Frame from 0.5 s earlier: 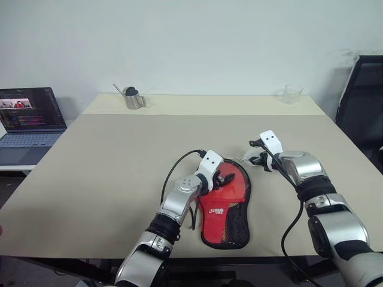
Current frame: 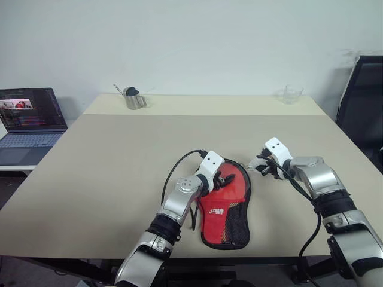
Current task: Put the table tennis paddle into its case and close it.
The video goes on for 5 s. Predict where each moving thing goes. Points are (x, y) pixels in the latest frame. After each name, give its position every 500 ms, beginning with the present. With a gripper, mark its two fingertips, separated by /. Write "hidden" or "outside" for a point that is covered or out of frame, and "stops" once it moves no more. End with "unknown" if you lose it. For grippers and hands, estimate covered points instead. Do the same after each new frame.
white pom-pom zipper pull: (258, 165) (259, 175) (260, 186) (261, 203) (264, 232) (267, 261) (265, 277) (252, 277) (243, 276) (241, 275) (241, 271)
left gripper: (233, 174)/(235, 176) (234, 174)/(235, 176) (234, 174)/(235, 176) (234, 175)/(236, 177) (236, 177)/(237, 178) (237, 178)/(238, 180) (238, 179)/(239, 181) (236, 180)/(238, 181) (224, 178)/(226, 180) (159, 179)/(165, 190) (104, 188)/(113, 207)
right gripper: (256, 163)/(254, 169) (258, 174)/(256, 180) (260, 185)/(258, 192) (261, 202)/(260, 210) (264, 228)/(264, 238) (266, 254)/(269, 266) (266, 262)/(275, 279) (263, 240)/(280, 268) (254, 190)/(264, 218) (256, 150)/(255, 172) (261, 148)/(262, 169)

